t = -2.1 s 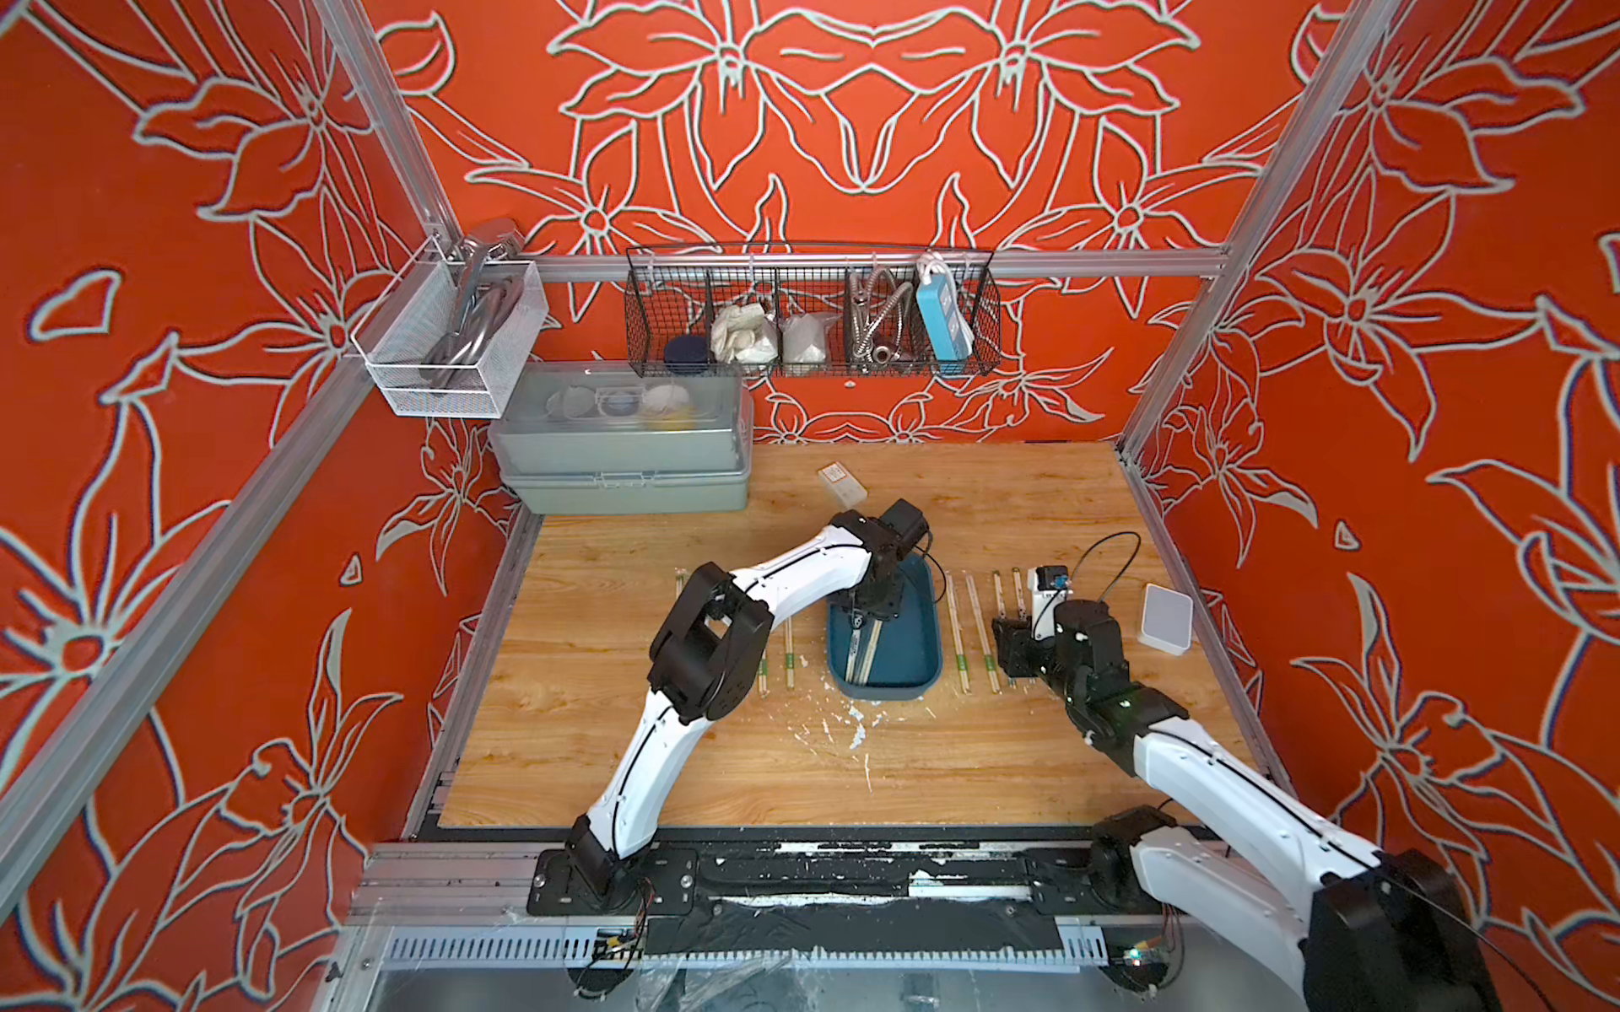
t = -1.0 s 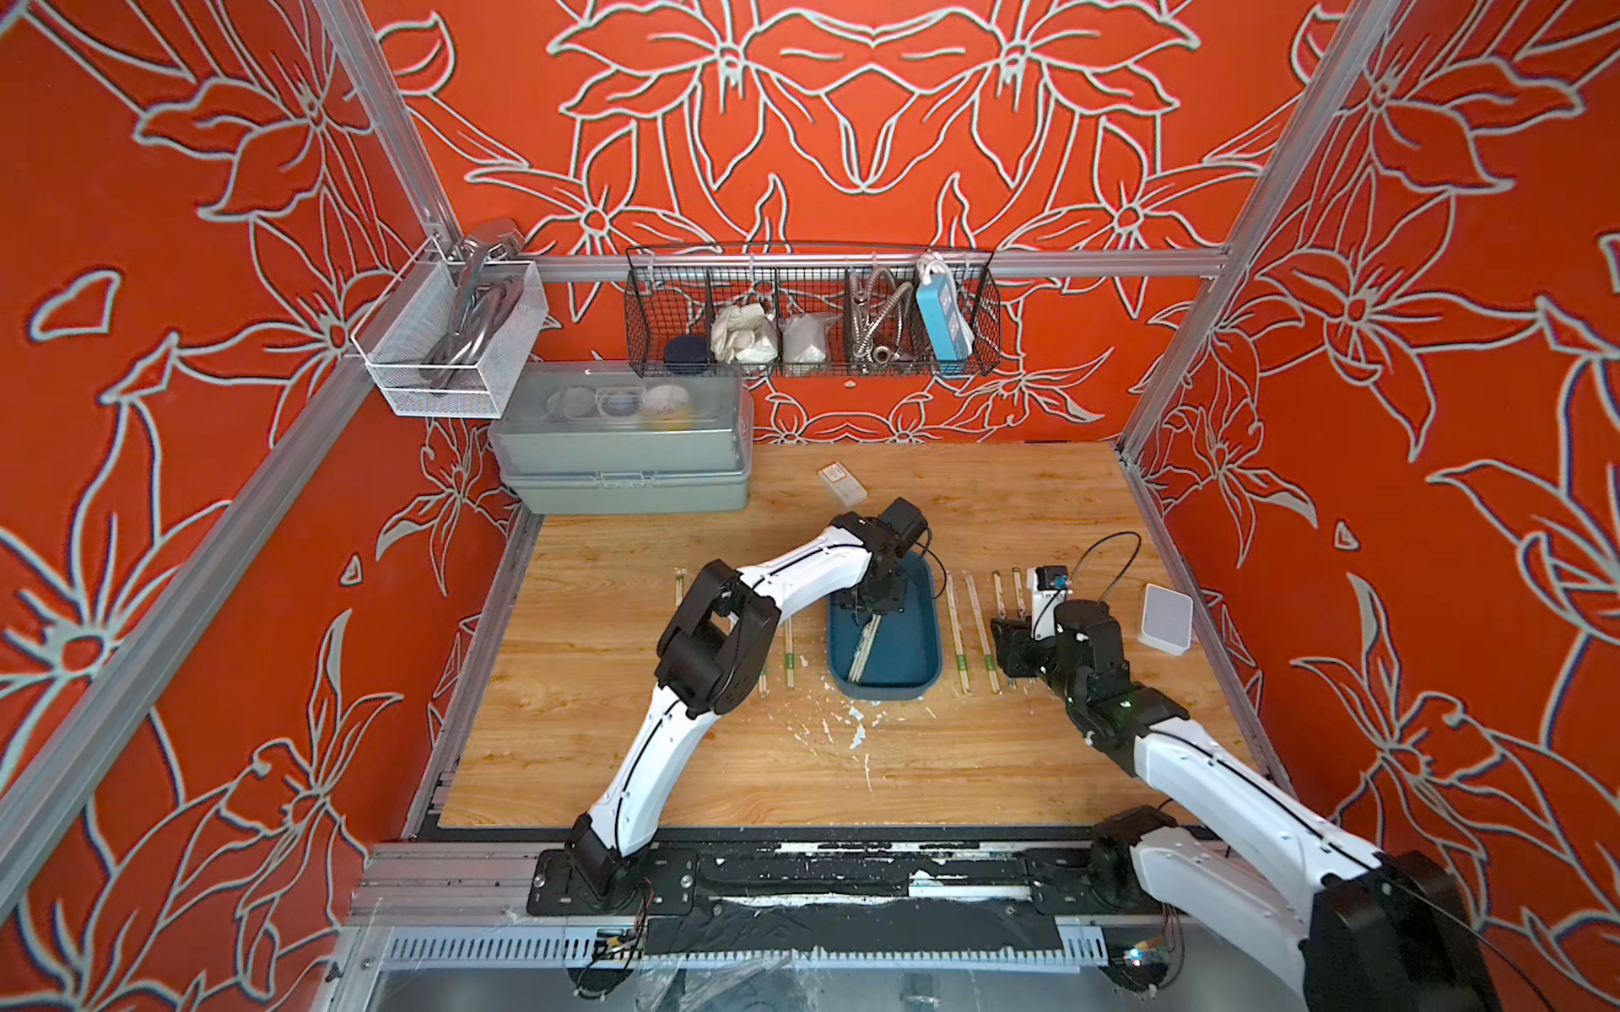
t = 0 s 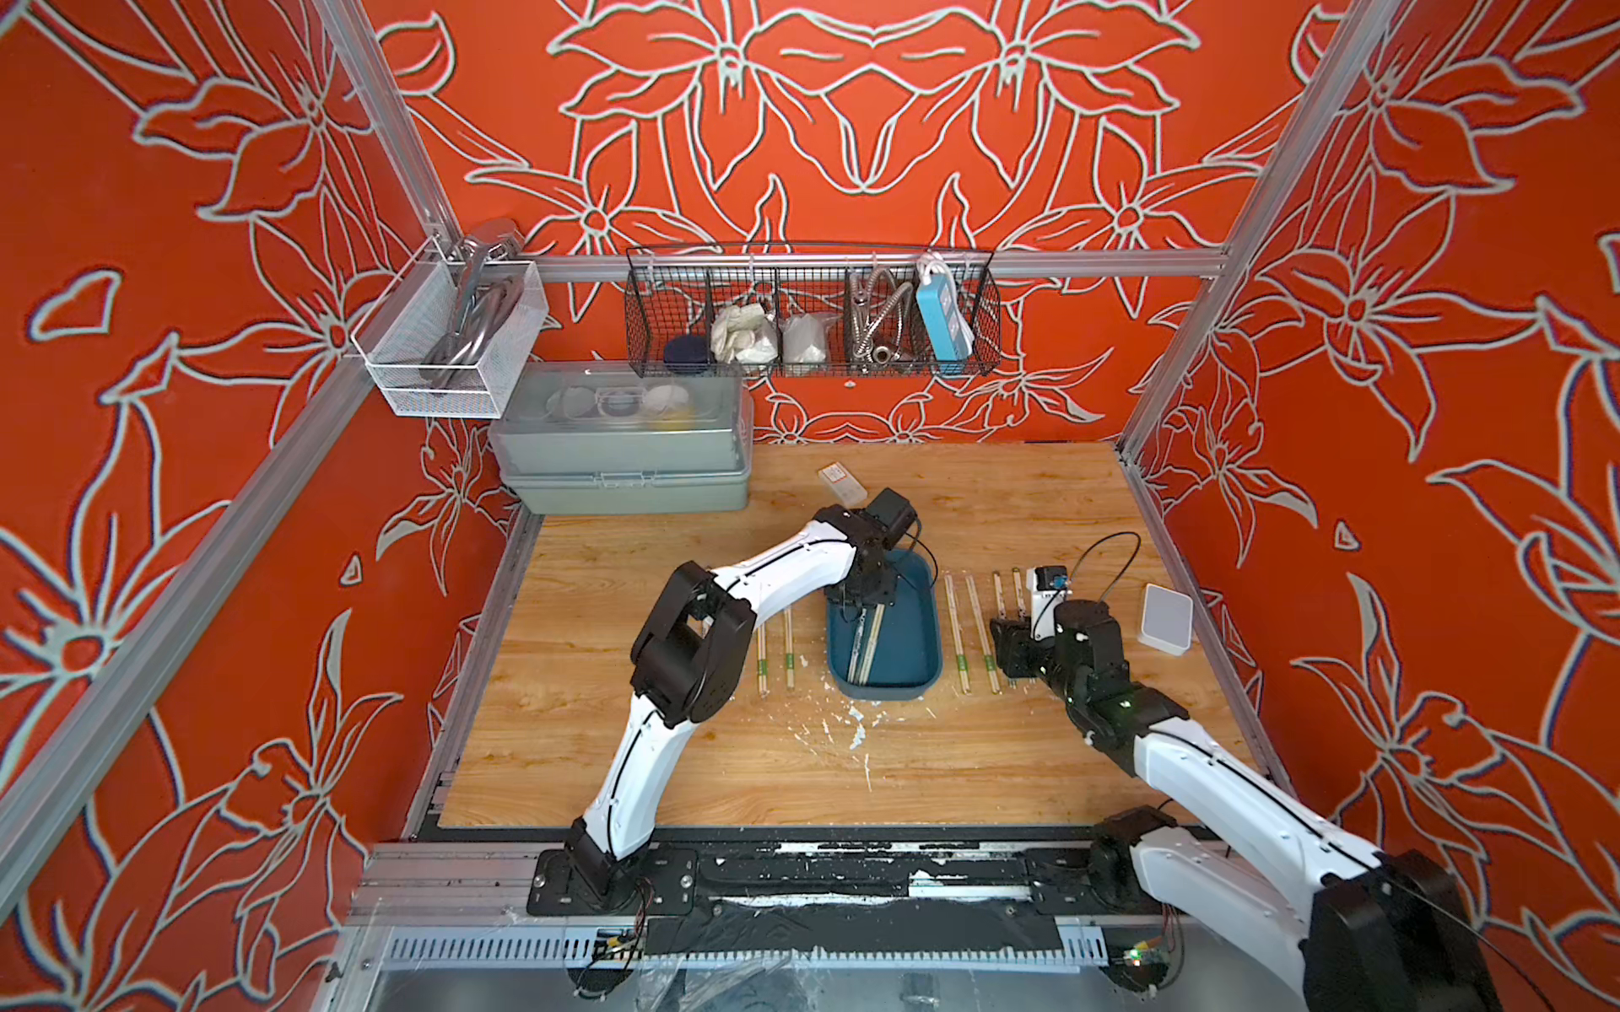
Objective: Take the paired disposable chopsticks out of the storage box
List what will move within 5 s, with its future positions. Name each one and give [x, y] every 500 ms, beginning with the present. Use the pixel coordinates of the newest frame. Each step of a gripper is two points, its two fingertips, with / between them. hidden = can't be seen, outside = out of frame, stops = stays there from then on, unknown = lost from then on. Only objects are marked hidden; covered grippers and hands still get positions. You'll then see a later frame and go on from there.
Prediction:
robot's left gripper: [866, 597]/[869, 597] [866, 581]/[874, 582] [854, 605]/[876, 608] [863, 606]/[866, 607] [861, 606]/[865, 607] [866, 575]/[869, 576] [830, 549]/[833, 549] [819, 582]/[828, 583] [866, 563]/[897, 570] [869, 610]/[897, 619] [868, 613]/[892, 621]
robot's right gripper: [991, 622]/[1024, 621] [991, 622]/[1024, 621] [991, 623]/[1024, 622] [991, 621]/[1024, 620] [991, 621]/[1024, 620] [991, 621]/[1025, 620] [992, 617]/[1027, 616] [979, 620]/[1012, 618] [950, 608]/[983, 603] [1004, 608]/[1045, 607] [1009, 608]/[1051, 608]

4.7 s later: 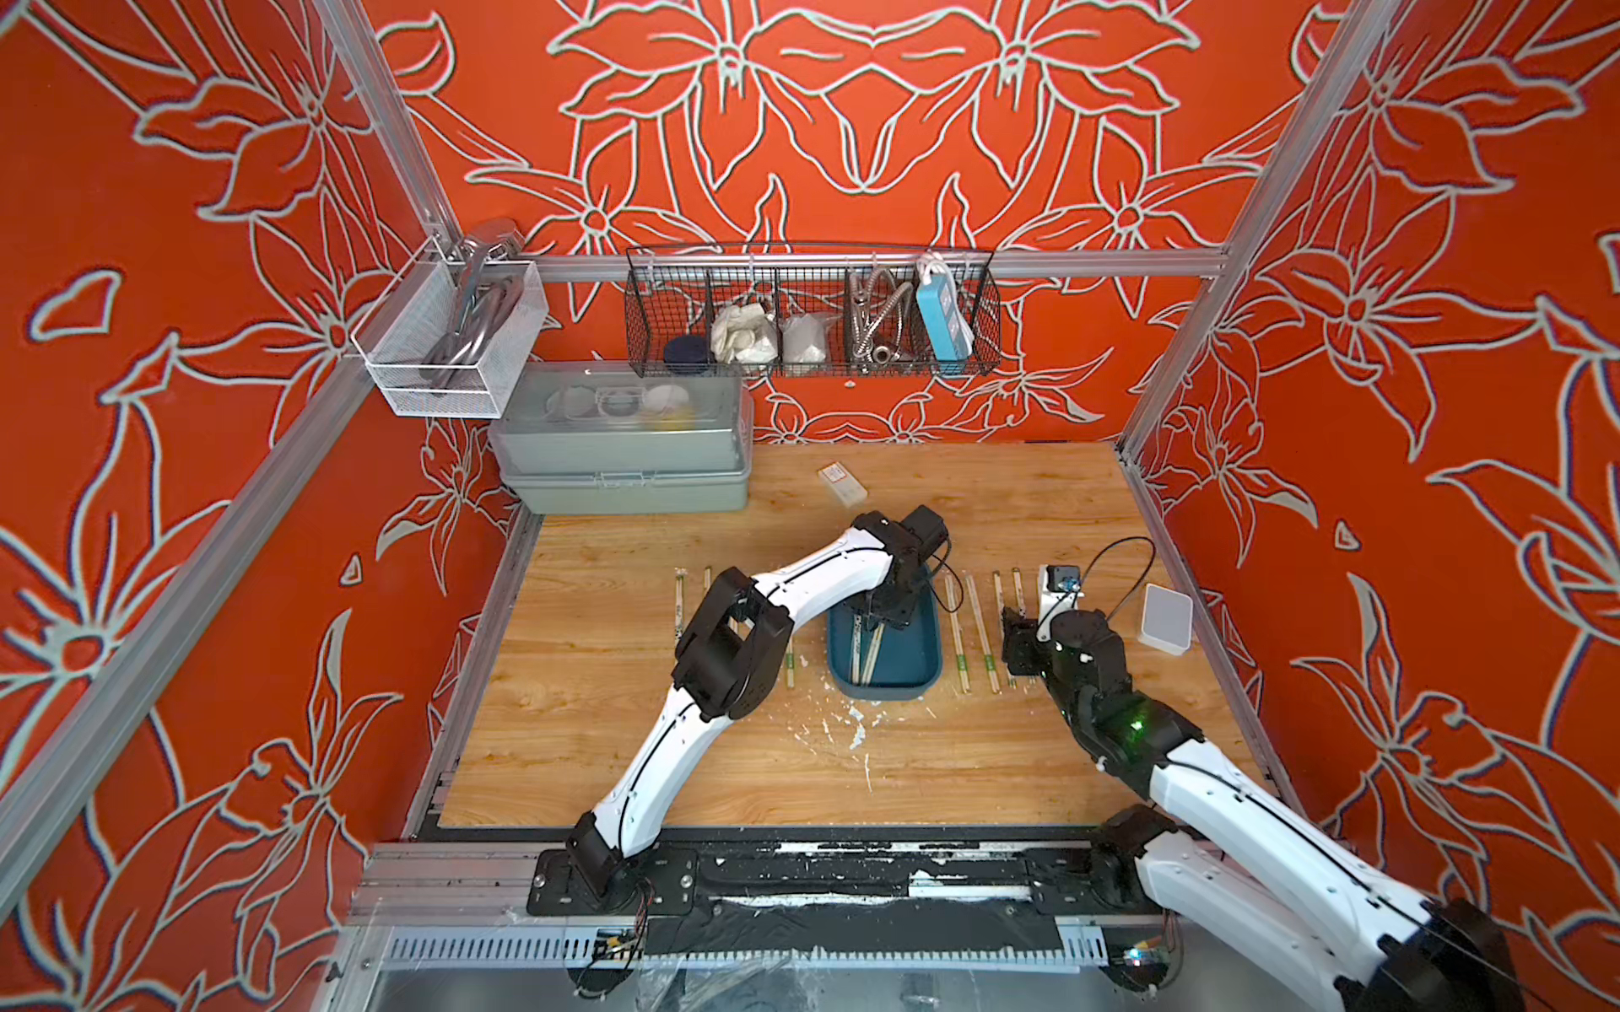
wrapped chopstick pair with green band: [878, 627] [878, 627] [877, 627] [875, 626] [849, 620] [735, 605] [664, 618] [657, 620] [656, 620] hidden hidden
robot's left gripper: [866, 610]/[893, 620] [874, 612]/[891, 617] [882, 609]/[886, 610] [886, 598]/[888, 599] [883, 579]/[886, 579] [724, 574]/[727, 574] [660, 590]/[662, 589] [656, 597]/[659, 597] [645, 598]/[668, 597] [653, 566]/[705, 558] [703, 643]/[756, 655]
robot's right gripper: [1004, 610]/[1046, 610] [1010, 606]/[1053, 608] [1013, 603]/[1058, 606] [1018, 603]/[1063, 607] [1019, 603]/[1065, 608] [996, 611]/[1044, 611] [989, 615]/[1036, 613] [989, 614]/[1036, 612] [987, 613]/[1033, 611] [931, 567]/[971, 562] [867, 579]/[902, 572]

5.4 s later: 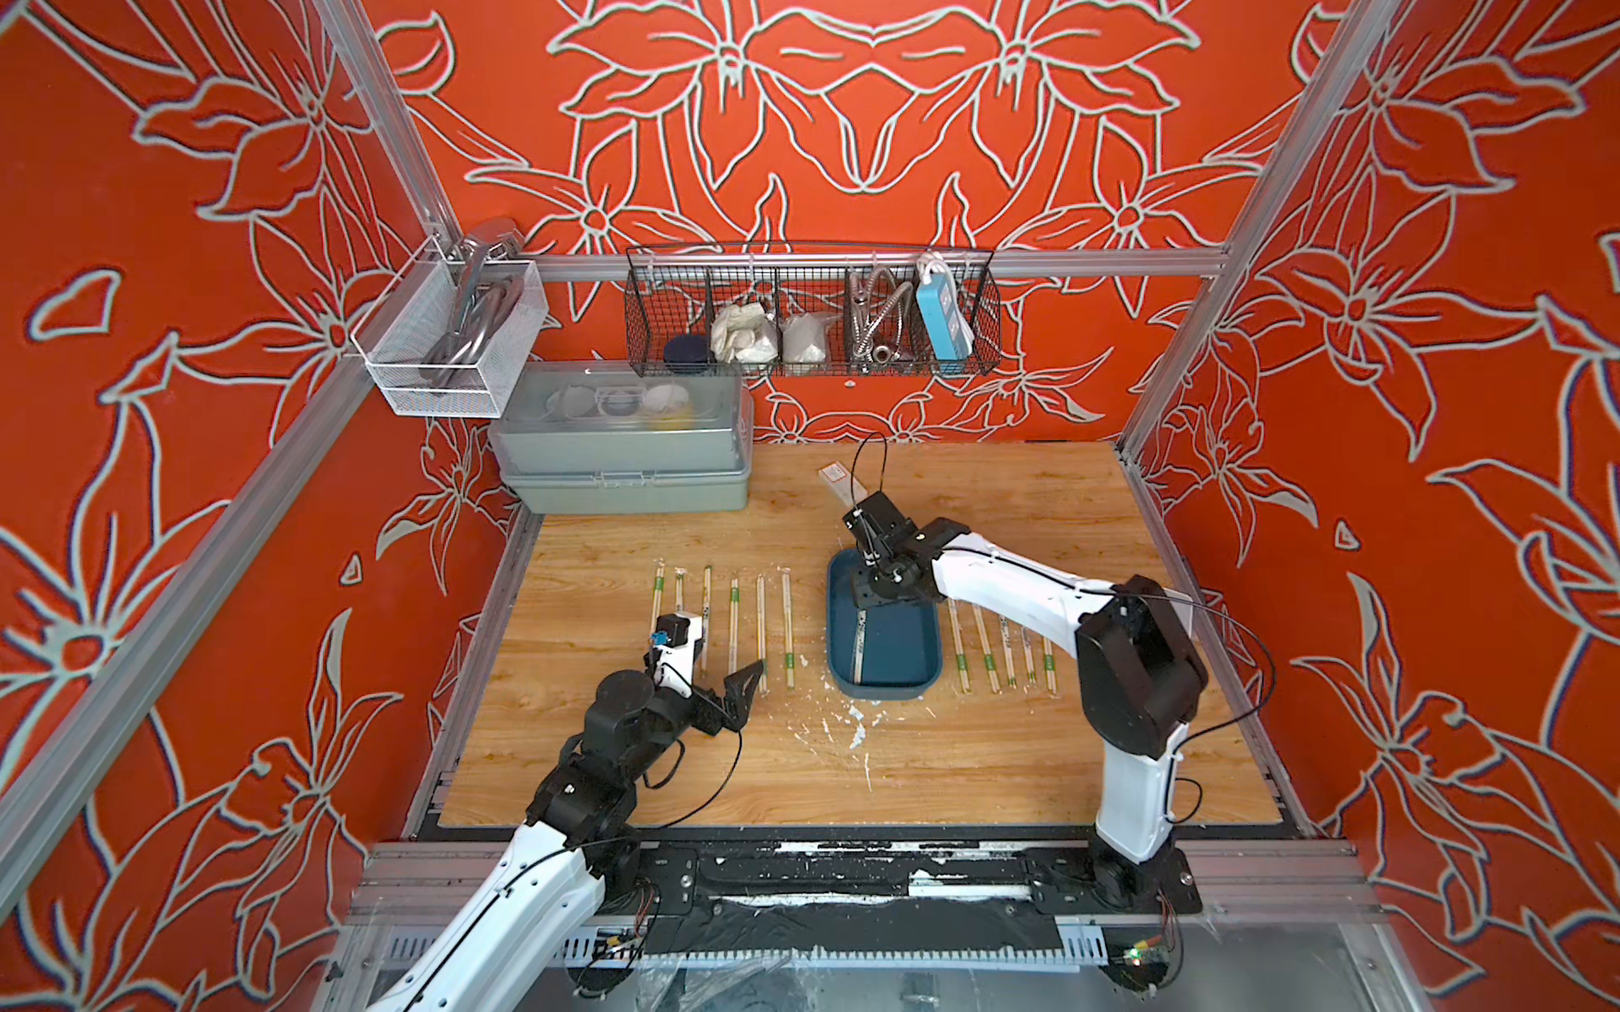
chopstick pair in pale wrapper: [861, 630] [864, 630] [867, 630] [885, 626] [971, 609] [1049, 600] [1081, 624] [1072, 631] stops
robot's left gripper: [706, 646]/[761, 667] [707, 649]/[763, 670] [706, 648]/[762, 669] [706, 649]/[762, 669] [728, 653]/[781, 680] [771, 660]/[818, 703] [766, 650]/[814, 696] [765, 650]/[813, 696] [760, 646]/[810, 691] [666, 603]/[733, 609] [614, 610]/[677, 602]
robot's right gripper: [855, 594]/[887, 588] [855, 613]/[880, 610] [862, 609]/[865, 608] [858, 597]/[862, 597] [885, 556]/[889, 556] [1041, 568]/[1045, 568] [1067, 584]/[1071, 584] [1060, 605]/[1064, 605] [1056, 601]/[1077, 600] [1074, 544]/[1124, 548] [1066, 596]/[1119, 603]

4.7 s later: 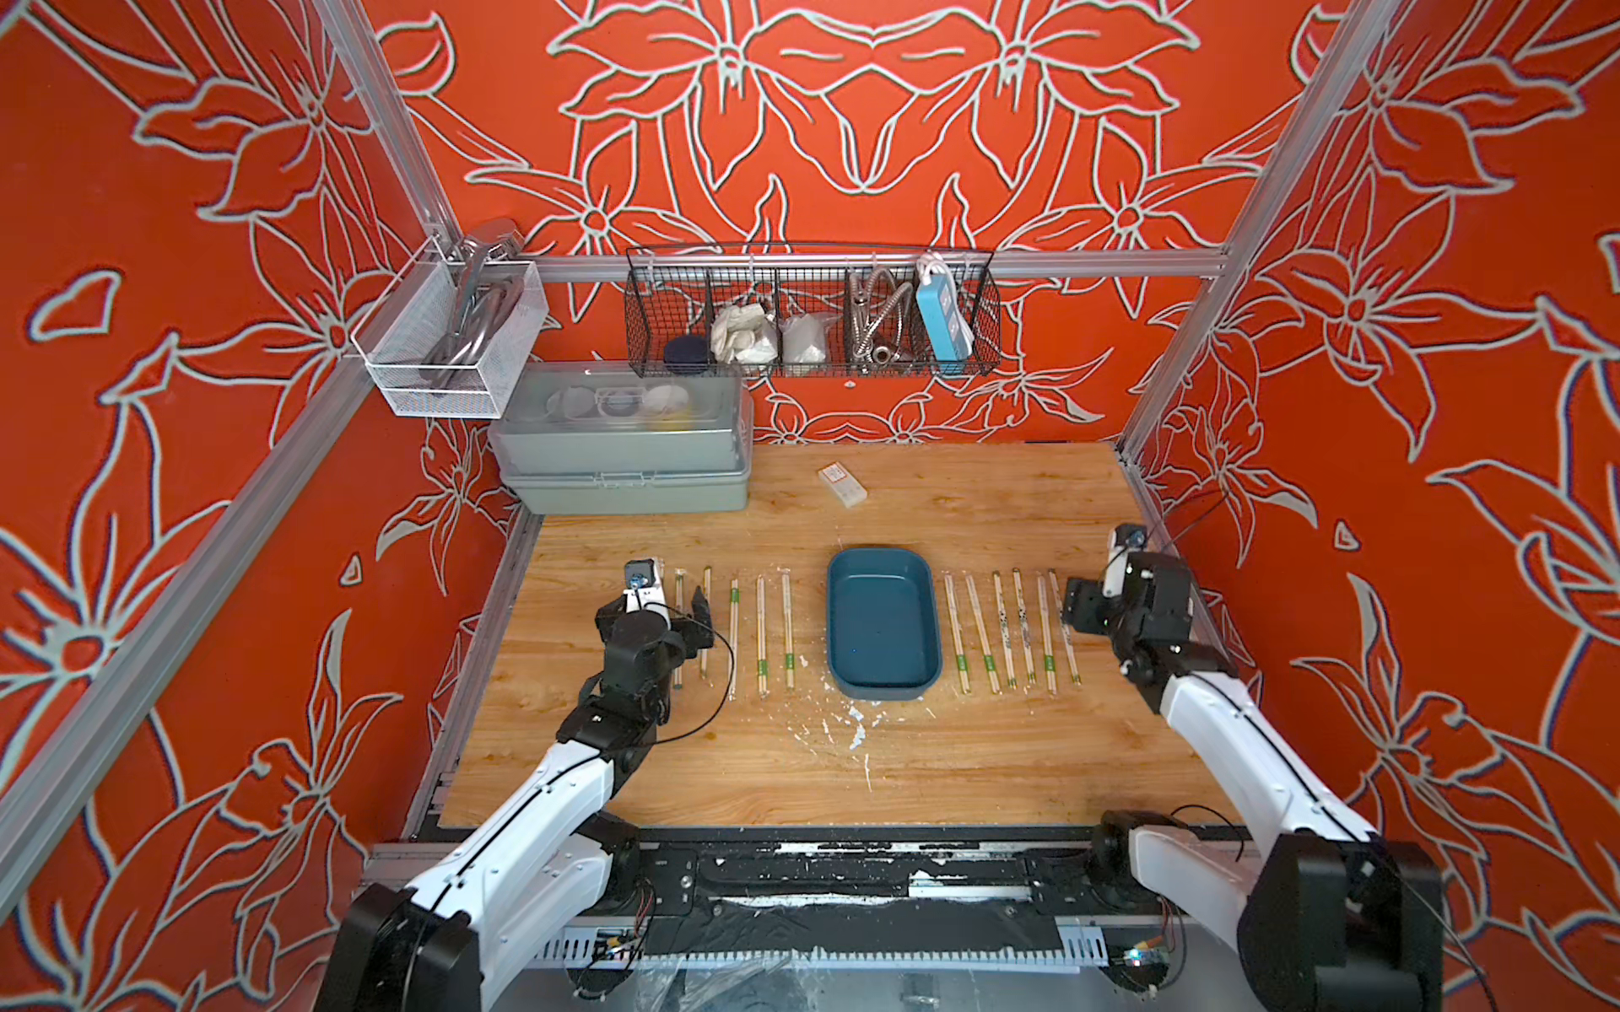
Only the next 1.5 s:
robot's right gripper: [1071, 582]/[1126, 589] [1064, 596]/[1116, 603] [1036, 584]/[1095, 585] [1047, 586]/[1112, 592]

